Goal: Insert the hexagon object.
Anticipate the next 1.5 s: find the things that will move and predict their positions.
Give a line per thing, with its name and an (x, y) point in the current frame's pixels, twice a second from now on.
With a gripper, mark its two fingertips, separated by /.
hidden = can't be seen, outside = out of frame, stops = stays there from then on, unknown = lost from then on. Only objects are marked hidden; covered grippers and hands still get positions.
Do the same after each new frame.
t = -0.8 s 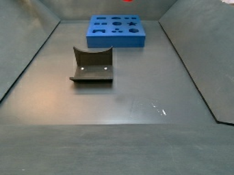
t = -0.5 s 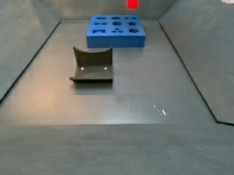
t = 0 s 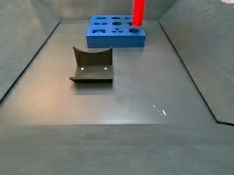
red hexagonal peg: (139, 10) (137, 13) (136, 16) (136, 19)
robot gripper: outside outside (131, 4)/(144, 5) (131, 14)/(143, 15)

